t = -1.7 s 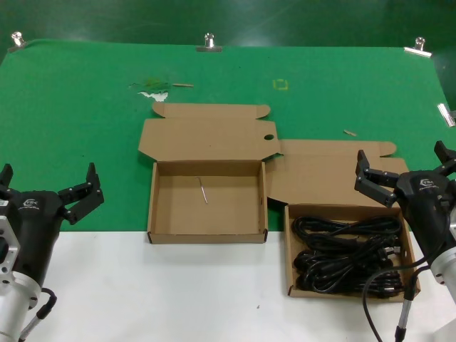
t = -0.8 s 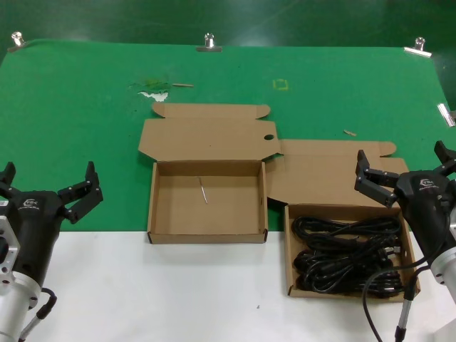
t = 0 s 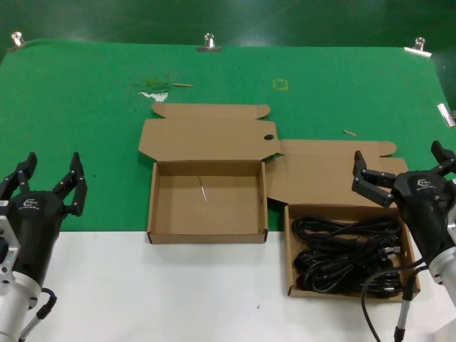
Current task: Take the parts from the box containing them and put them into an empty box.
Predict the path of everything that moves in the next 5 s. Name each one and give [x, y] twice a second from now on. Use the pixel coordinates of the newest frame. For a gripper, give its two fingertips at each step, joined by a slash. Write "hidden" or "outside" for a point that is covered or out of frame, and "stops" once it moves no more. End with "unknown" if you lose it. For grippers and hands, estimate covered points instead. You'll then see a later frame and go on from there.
robot's left gripper: [38, 158]/[83, 159] [52, 155]/[71, 156] [59, 155]/[65, 155] stops
robot's right gripper: [362, 156]/[437, 147] [345, 160]/[417, 143] [308, 162]/[365, 111] [316, 229]/[320, 146] [394, 270]/[364, 193] [428, 305]/[389, 237] [403, 297]/[371, 234] [395, 294]/[369, 233] [393, 278]/[372, 217] [383, 284]/[364, 223] [378, 283]/[362, 230]

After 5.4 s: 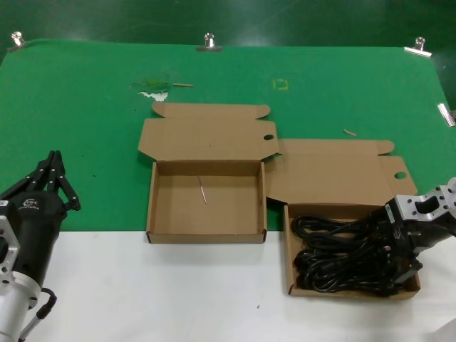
bundled black power cord: [350, 264] [346, 261] [340, 245] [317, 208] [283, 194] [247, 186] [221, 185] [212, 194] stops
robot's right gripper: [375, 279]/[363, 237] [367, 268]/[361, 249] [364, 251]/[361, 243] [339, 211]/[337, 203] [297, 183]/[296, 175] [263, 179]/[262, 171] [235, 180]/[234, 173] [230, 193]/[229, 185] [233, 194]/[232, 186] [228, 195]/[227, 187] [228, 192]/[227, 185]

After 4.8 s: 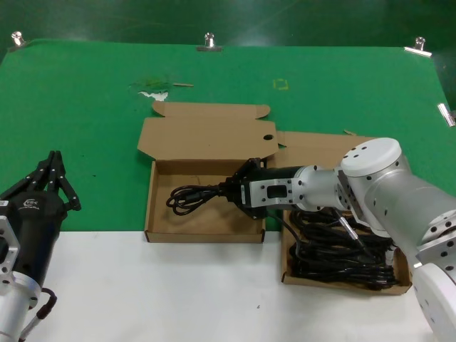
robot's left gripper: [59, 155]/[65, 155] [59, 155]/[65, 155] [59, 155]/[65, 155] [59, 155]/[65, 155] [58, 155]/[66, 155] [51, 156]/[72, 156] [34, 159]/[86, 160] [23, 163]/[94, 164] [17, 166]/[98, 166] stops
robot's right gripper: [228, 194]/[227, 187] [228, 191]/[228, 184] [229, 194]/[228, 185] [231, 199]/[229, 174] [234, 204]/[233, 161] [236, 206]/[243, 151] [245, 198]/[270, 144] [267, 187]/[309, 142] [299, 176]/[356, 144] [339, 163]/[408, 146] [358, 157]/[431, 146]

